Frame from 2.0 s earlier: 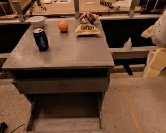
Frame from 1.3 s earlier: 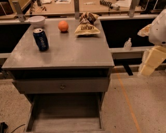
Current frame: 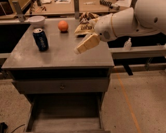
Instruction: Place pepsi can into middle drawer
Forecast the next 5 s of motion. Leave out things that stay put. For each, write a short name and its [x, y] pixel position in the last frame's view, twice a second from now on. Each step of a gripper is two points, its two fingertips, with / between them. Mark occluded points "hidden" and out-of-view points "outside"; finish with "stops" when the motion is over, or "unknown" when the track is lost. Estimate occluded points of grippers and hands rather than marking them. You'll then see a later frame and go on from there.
robot gripper with yellow fingers: [76, 52]/[89, 22] [74, 51]/[87, 23] [70, 48]/[83, 27] [61, 43]/[75, 30] [55, 41]/[72, 29] [48, 39]/[66, 27] [41, 38]/[59, 25] [35, 39]/[50, 27] [32, 40]/[39, 32] [34, 38]/[39, 31] [32, 37]/[37, 31]

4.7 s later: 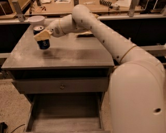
blue Pepsi can: [41, 38] [39, 37] [36, 37] [31, 39] [24, 57] [25, 76] [26, 85] [31, 93] [42, 109] [43, 109] [50, 108]
robot gripper with yellow fingers: [34, 38]/[39, 31] [31, 36]/[36, 30] [28, 35]/[33, 30] [21, 37]/[26, 31] [12, 55]/[19, 48] [12, 76]/[19, 67] [13, 86]/[20, 77] [19, 94]/[25, 85] [31, 111]/[38, 100] [33, 111]/[40, 101] [42, 110]/[47, 100]

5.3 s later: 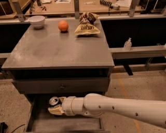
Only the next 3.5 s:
blue Pepsi can: [56, 107] [59, 110] [60, 114] [61, 113] [63, 114] [62, 116] [61, 117] [61, 117]
robot gripper with yellow fingers: [49, 110]/[53, 99] [53, 114]/[56, 103] [54, 118]/[58, 107] [56, 116]/[59, 106] [56, 117]/[61, 107] [57, 119]/[67, 103] [58, 121]/[73, 99] [64, 114]/[73, 99]

